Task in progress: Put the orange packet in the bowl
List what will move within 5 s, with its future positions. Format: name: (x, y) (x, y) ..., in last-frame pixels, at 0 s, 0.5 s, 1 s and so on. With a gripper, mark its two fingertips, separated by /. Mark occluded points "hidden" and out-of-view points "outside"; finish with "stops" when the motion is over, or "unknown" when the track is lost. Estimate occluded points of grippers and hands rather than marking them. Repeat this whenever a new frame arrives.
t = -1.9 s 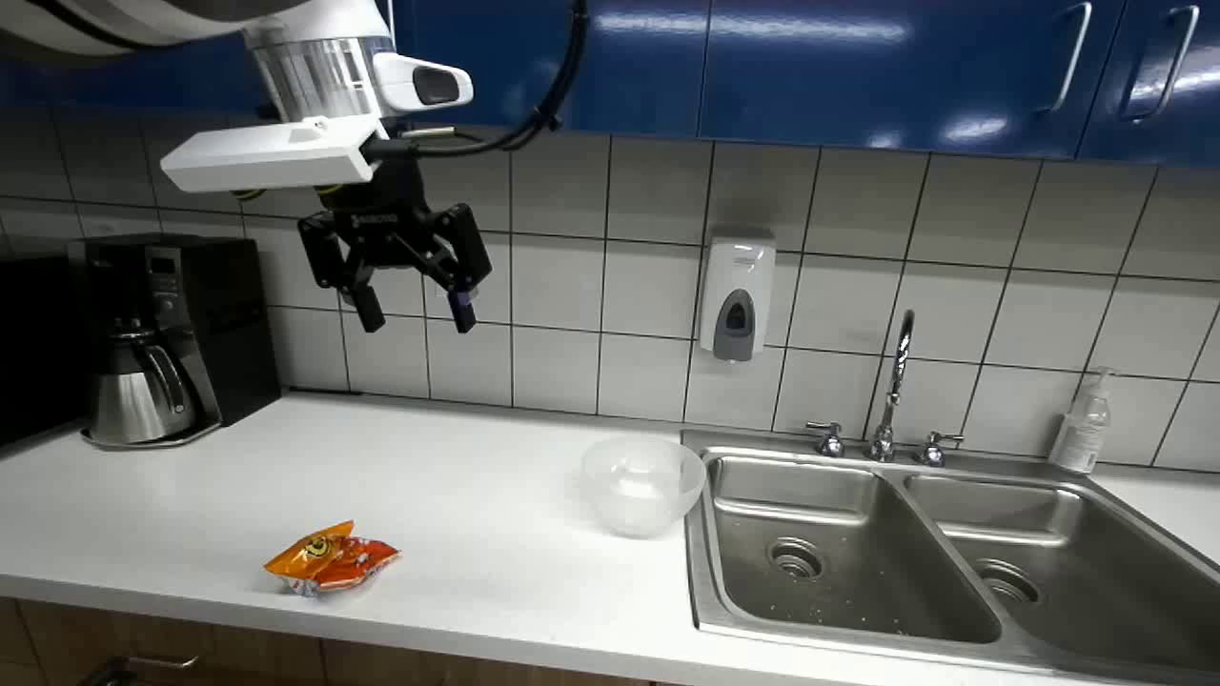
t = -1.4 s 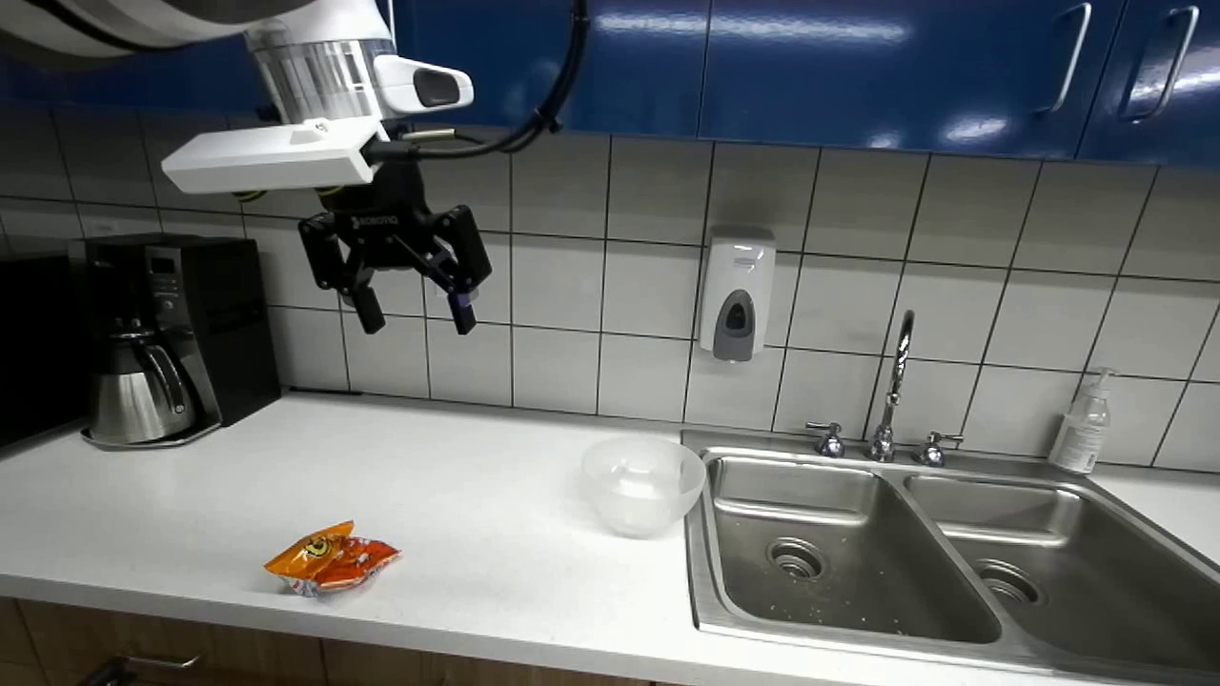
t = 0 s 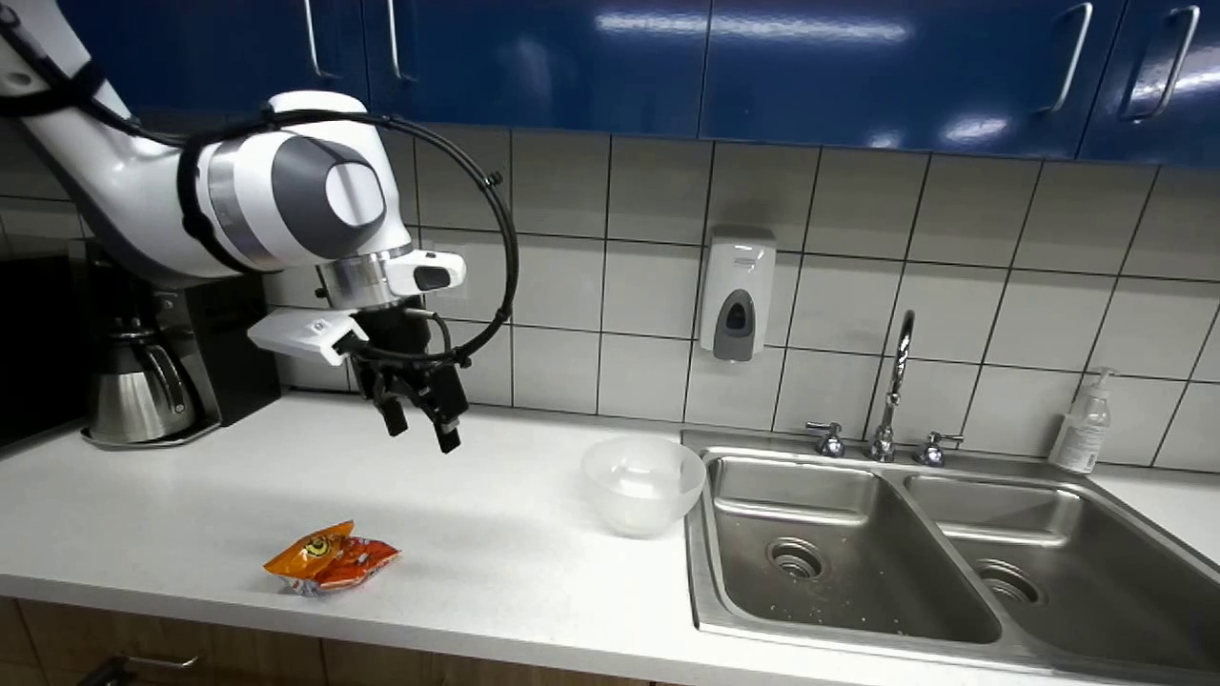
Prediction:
gripper: (451, 447)/(399, 434) (415, 474)/(377, 456) (381, 498)/(353, 478) (373, 510)/(349, 490) (370, 526)/(352, 504) (362, 541)/(352, 517) (353, 556)/(347, 530) (353, 558)/(350, 532) (353, 558)/(350, 532) (350, 562)/(347, 535) (338, 569)/(335, 542)

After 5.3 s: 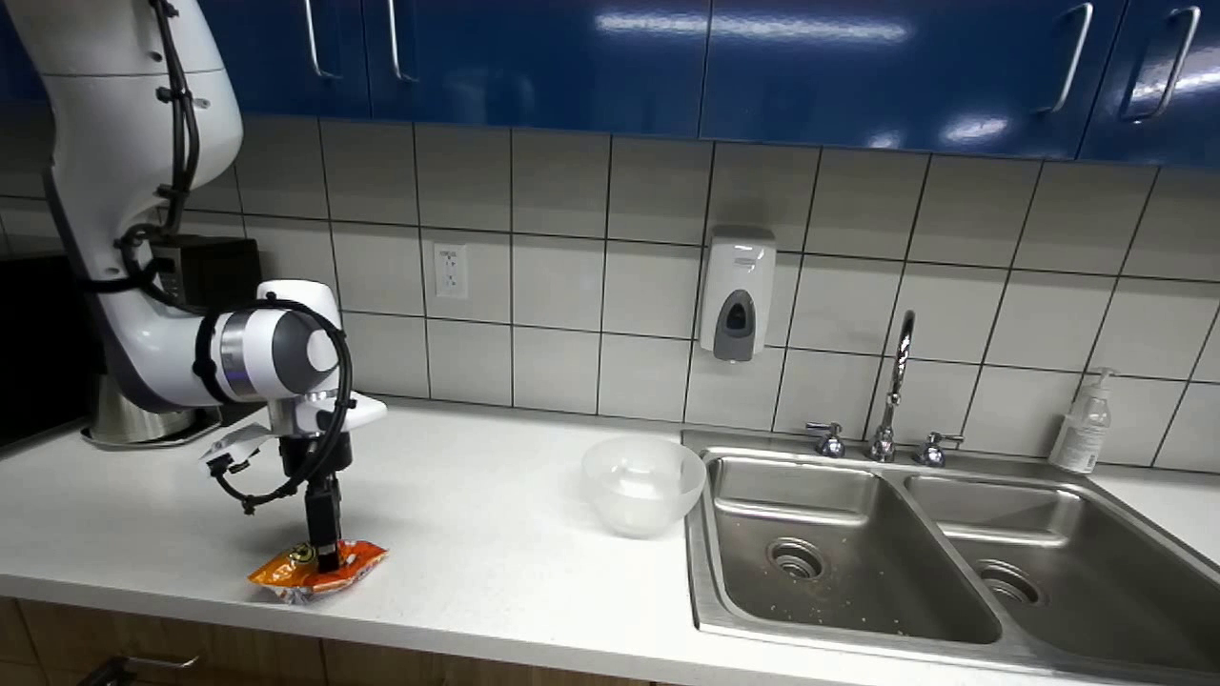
orange snack packet: (316, 570) (317, 568) (318, 566) (322, 564) (345, 535) (421, 491) (495, 479) (555, 466) (593, 456) (623, 449) (643, 471)
gripper: (333, 568)/(330, 541) (333, 568)/(331, 546) (334, 554)/(334, 548) (334, 549)/(334, 549) (358, 520)/(358, 520) (431, 478)/(431, 478) (501, 467)/(501, 467) (566, 457)/(566, 457) (597, 438)/(597, 438) (630, 438)/(630, 438) (653, 459)/(653, 458)

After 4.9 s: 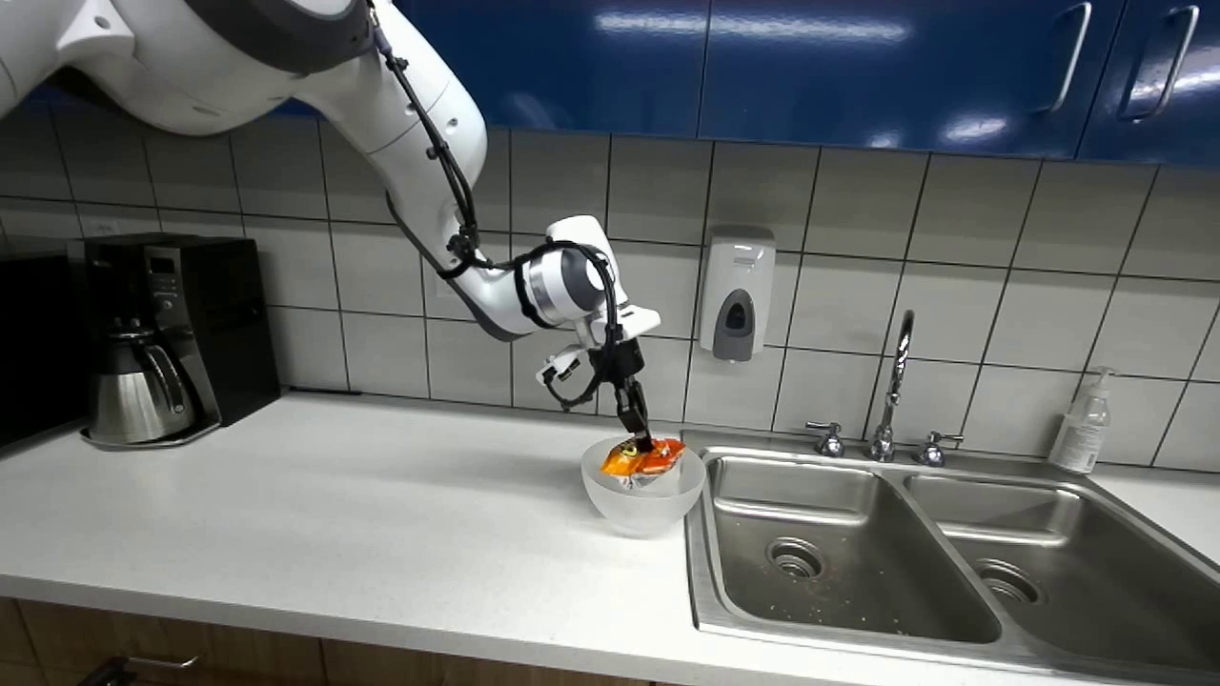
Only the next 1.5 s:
orange snack packet: (642, 463) (644, 493) stops
gripper: (649, 451)/(649, 451) (659, 464)/(659, 459) (637, 459)/(633, 440) (559, 469)/(546, 446)

